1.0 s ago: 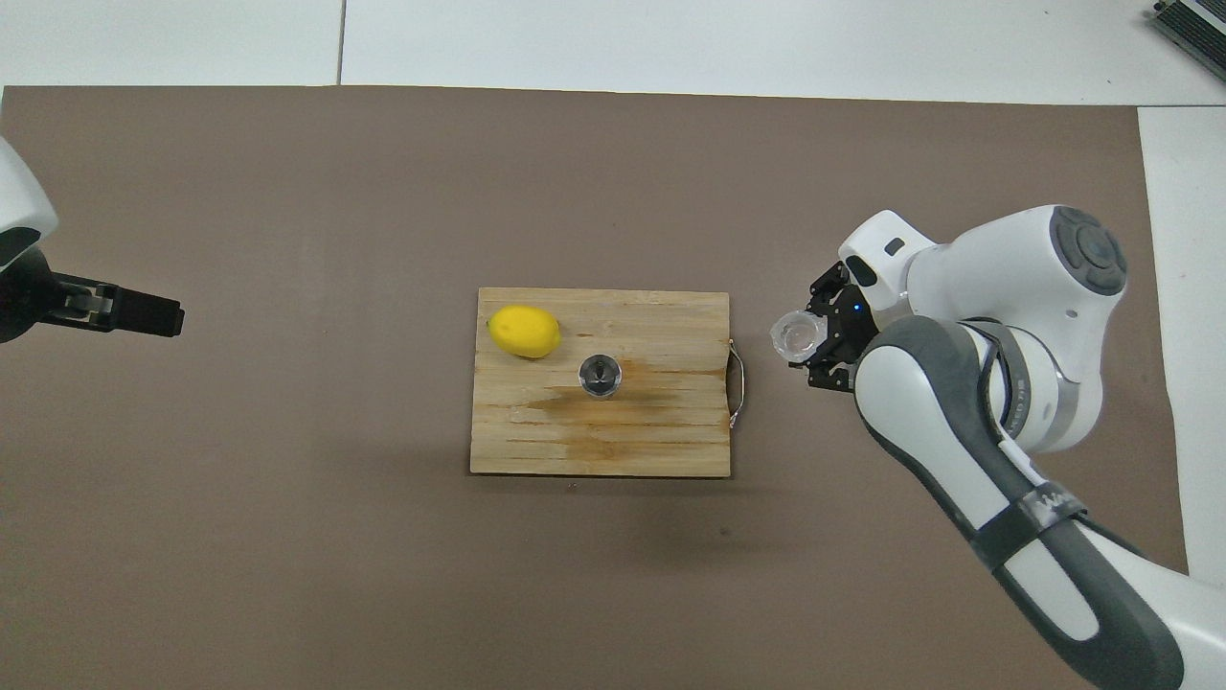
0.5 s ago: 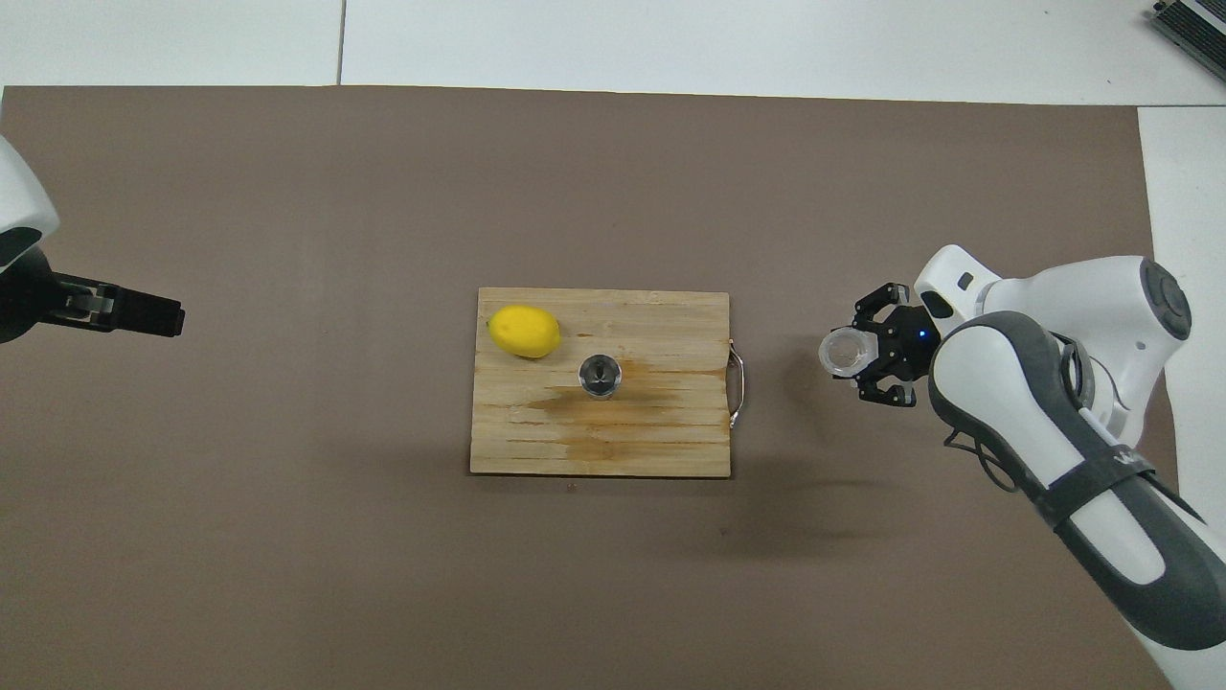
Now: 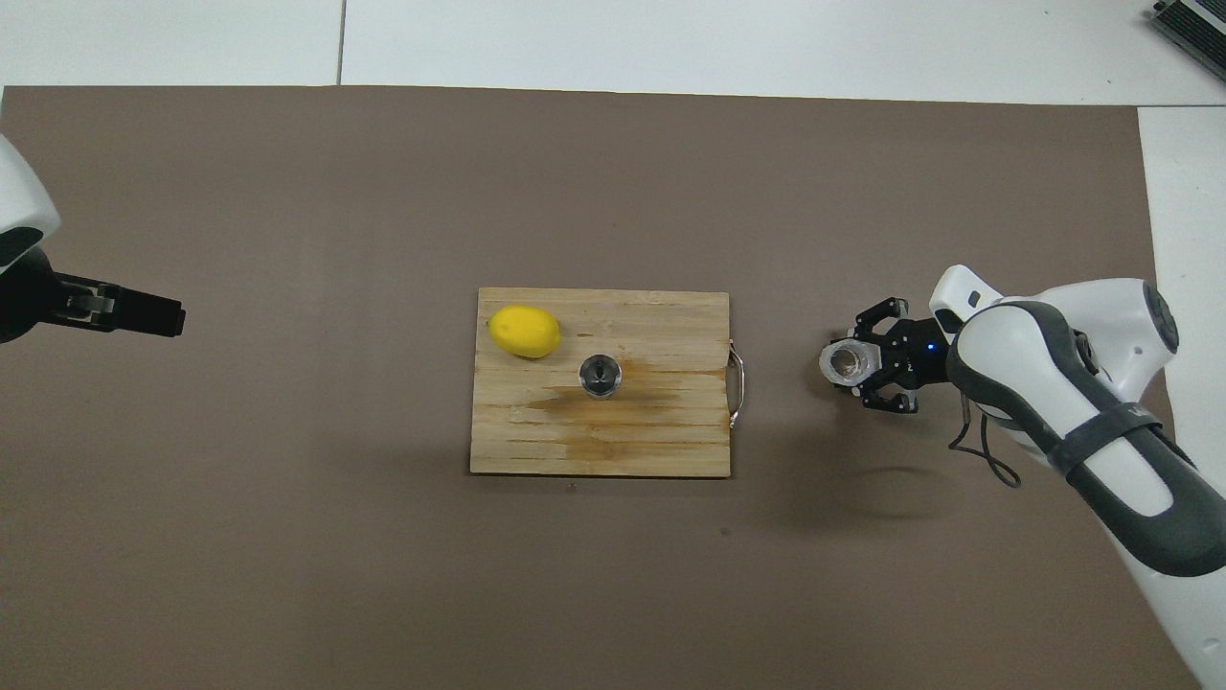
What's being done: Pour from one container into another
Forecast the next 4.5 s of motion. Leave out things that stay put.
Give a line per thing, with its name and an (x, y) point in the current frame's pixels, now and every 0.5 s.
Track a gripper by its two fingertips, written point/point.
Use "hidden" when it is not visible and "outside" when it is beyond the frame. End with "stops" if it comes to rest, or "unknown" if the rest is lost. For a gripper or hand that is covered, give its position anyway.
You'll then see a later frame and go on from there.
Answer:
robot's right gripper: (833, 345)/(837, 382) (839, 327)/(844, 389) (858, 297)/(860, 367) (898, 298)/(890, 372) (946, 283)/(909, 355) (964, 234)/(893, 294) (1005, 266)/(909, 278) (1027, 311)/(924, 303) (1042, 323)/(938, 313) (1063, 318)/(959, 306)

